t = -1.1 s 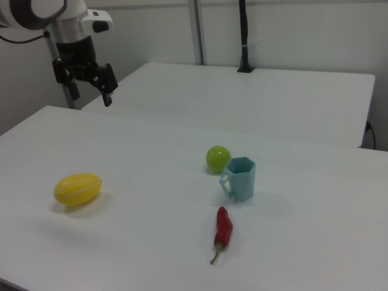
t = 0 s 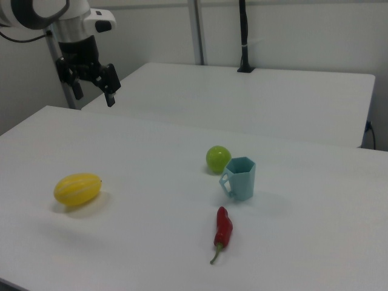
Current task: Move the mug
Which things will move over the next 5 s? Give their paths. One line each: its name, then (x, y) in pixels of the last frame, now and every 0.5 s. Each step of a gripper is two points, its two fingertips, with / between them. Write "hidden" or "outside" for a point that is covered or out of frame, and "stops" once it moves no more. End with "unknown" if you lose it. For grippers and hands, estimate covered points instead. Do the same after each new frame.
light blue hexagonal mug: (239, 178) (239, 178) (239, 178) (239, 178) (239, 178) (240, 178) (242, 179) (244, 179) (244, 177) (224, 149) (193, 140)
gripper: (112, 105)/(83, 100) (132, 109)/(108, 100) (177, 125)/(159, 111) (205, 155)/(192, 140) (225, 180)/(214, 166) (232, 188)/(222, 176) (231, 191)/(224, 183) (230, 189)/(226, 185) (231, 189)/(227, 184) (221, 161)/(217, 157) (178, 134)/(173, 131)

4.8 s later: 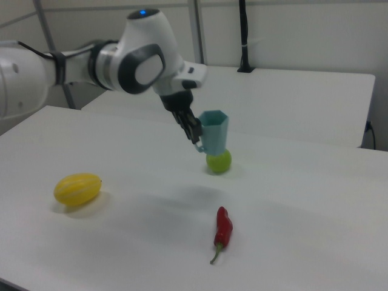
light blue hexagonal mug: (212, 132) (172, 149) (132, 166) (132, 182) (133, 198) (134, 212) stops
gripper: (199, 144)/(195, 140) (154, 136)/(148, 133) (125, 173)/(117, 171) (128, 207)/(120, 205) (131, 224)/(123, 222) (131, 223)/(122, 222) (135, 224)/(116, 221) (136, 222)/(106, 217) (123, 156)/(95, 148) (94, 114)/(69, 106) (94, 109)/(68, 101)

